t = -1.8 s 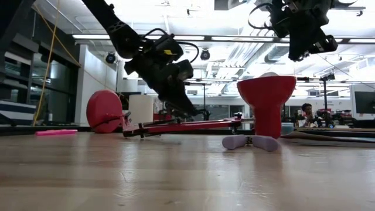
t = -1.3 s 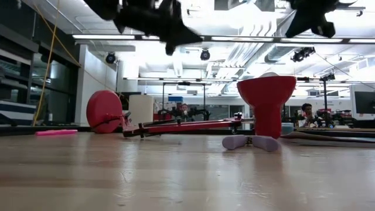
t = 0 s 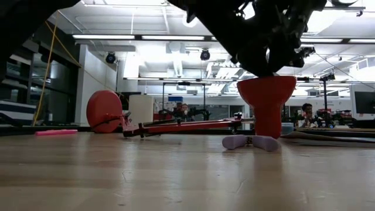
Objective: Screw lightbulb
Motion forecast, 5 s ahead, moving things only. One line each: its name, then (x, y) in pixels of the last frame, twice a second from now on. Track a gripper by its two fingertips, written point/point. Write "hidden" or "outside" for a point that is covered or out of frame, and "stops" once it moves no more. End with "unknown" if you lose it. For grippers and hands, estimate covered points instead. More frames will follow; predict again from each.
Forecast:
red desk lamp: (199, 111) (199, 111) (199, 111) (199, 111) (199, 111) (197, 111) (195, 111) (193, 111) stops
robot's left gripper: (272, 81)/(272, 81) (268, 83)/(268, 83) (259, 60)/(259, 60) (261, 70)/(261, 70) (264, 82)/(264, 82) (263, 87)/(263, 87) (262, 89)/(262, 89) (259, 90)/(259, 90) stops
robot's right gripper: (269, 75)/(269, 75) (271, 77)/(271, 77) (283, 63)/(283, 63) (278, 53)/(278, 53) (276, 63)/(276, 63) (270, 83)/(270, 83) (271, 64)/(271, 64) (267, 79)/(267, 79) (268, 81)/(268, 81) (267, 85)/(267, 85) (273, 89)/(273, 89)

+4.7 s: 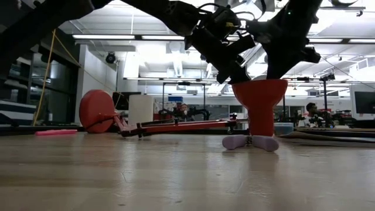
white lightbulb: (262, 94) (263, 94) (263, 93) (263, 93) (263, 93) (261, 93) (260, 93) (258, 91) (257, 89) (256, 89) (259, 91)
robot's left gripper: (259, 90)/(259, 90) (254, 94)/(254, 94) (251, 88)/(251, 88) (251, 74)/(251, 74) (264, 81)/(264, 81) (264, 91)/(264, 91) (250, 94)/(250, 94) (241, 73)/(241, 73) (254, 68)/(254, 68) (257, 77)/(257, 77) (254, 89)/(254, 89)
robot's right gripper: (267, 86)/(267, 86) (274, 89)/(274, 89) (274, 82)/(274, 82) (282, 56)/(282, 56) (266, 70)/(266, 70) (264, 81)/(264, 81) (273, 83)/(273, 83) (274, 66)/(274, 66) (262, 39)/(262, 39) (254, 65)/(254, 65) (259, 81)/(259, 81)

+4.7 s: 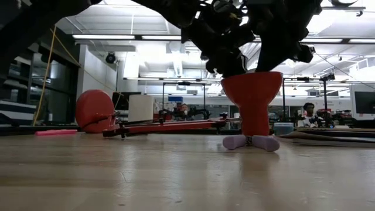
red desk lamp: (186, 110) (188, 111) (178, 110) (180, 111) (181, 112) (182, 112) (181, 112) (179, 111) stops
white lightbulb: (255, 89) (260, 92) (248, 90) (251, 93) (252, 93) (253, 94) (252, 93) (248, 91) (245, 90) stops
robot's left gripper: (256, 87)/(256, 87) (247, 92)/(247, 92) (234, 91)/(234, 91) (239, 81)/(239, 81) (254, 80)/(254, 80) (248, 92)/(248, 92) (240, 94)/(240, 94) (232, 68)/(232, 68) (244, 70)/(244, 70) (245, 75)/(245, 75) (239, 91)/(239, 91)
robot's right gripper: (256, 74)/(256, 74) (268, 84)/(268, 84) (275, 71)/(275, 71) (267, 46)/(267, 46) (256, 70)/(256, 70) (257, 85)/(257, 85) (265, 86)/(265, 86) (266, 65)/(266, 65) (254, 53)/(254, 53) (248, 73)/(248, 73) (250, 83)/(250, 83)

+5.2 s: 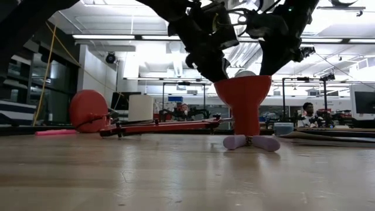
robot's left gripper: (232, 93)/(232, 93) (220, 66)/(220, 66) (236, 67)/(236, 67) (241, 81)/(241, 81) (232, 87)/(232, 87) (227, 61)/(227, 61) (238, 58)/(238, 58) (240, 74)/(240, 74) (243, 83)/(243, 83) (241, 84)/(241, 84) (239, 84)/(239, 84)
robot's right gripper: (258, 81)/(258, 81) (260, 73)/(260, 73) (255, 44)/(255, 44) (246, 72)/(246, 72) (255, 86)/(255, 86) (256, 77)/(256, 77) (262, 52)/(262, 52) (242, 61)/(242, 61) (244, 83)/(244, 83) (248, 86)/(248, 86) (259, 84)/(259, 84)

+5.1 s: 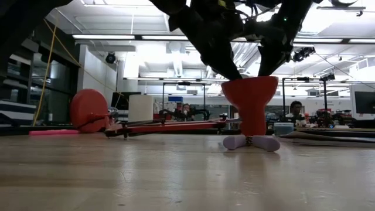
red desk lamp: (181, 111) (181, 109) (180, 108) (180, 108) (180, 108) (180, 108) (179, 108) (178, 108) (172, 108) (166, 108) (164, 108)
white lightbulb: (247, 93) (246, 90) (246, 88) (246, 88) (248, 85) (249, 85) (243, 86) (236, 86) (225, 85) (215, 78) (219, 53)
lavender-handled pliers: (251, 142) (257, 143) (260, 143) stops
robot's left gripper: (241, 81)/(241, 81) (239, 56)/(239, 56) (215, 20)/(215, 20) (200, 28)/(200, 28) (199, 37)/(199, 37) (198, 39)/(198, 39) (198, 39)/(198, 39) (198, 40)/(198, 40) (201, 36)/(201, 36) (201, 36)/(201, 36) (194, 26)/(194, 26)
robot's right gripper: (258, 84)/(258, 84) (257, 64)/(257, 64) (245, 38)/(244, 47) (242, 58)/(238, 68) (246, 75)/(240, 81) (250, 78)/(243, 83) (248, 89)/(242, 91) (240, 87)/(236, 88) (221, 90)/(221, 93) (213, 88)/(215, 90) (218, 60)/(220, 64)

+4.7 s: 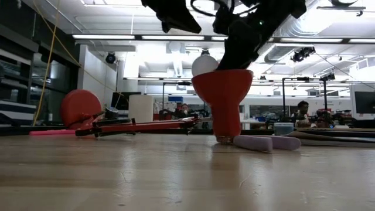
white lightbulb: (212, 75) (229, 59) (246, 117) (197, 126) (183, 126) stops
robot's left gripper: (200, 32)/(200, 32) (194, 27)/(194, 27) (197, 43)/(197, 43) (170, 18)/(170, 18) (151, 56)/(151, 56) (122, 82)/(122, 82) (123, 80)/(123, 80) (122, 82)/(122, 82) (122, 81)/(122, 81) (117, 77)/(117, 77) (97, 56)/(97, 56)
robot's right gripper: (212, 81)/(214, 84) (231, 49)/(233, 53) (247, 71)/(250, 72) (263, 84)/(263, 84) (278, 51)/(278, 51) (281, 37)/(281, 37) (298, 17)/(298, 17) (296, 11)/(296, 11) (292, 61)/(292, 61) (291, 81)/(291, 81) (294, 40)/(294, 40)

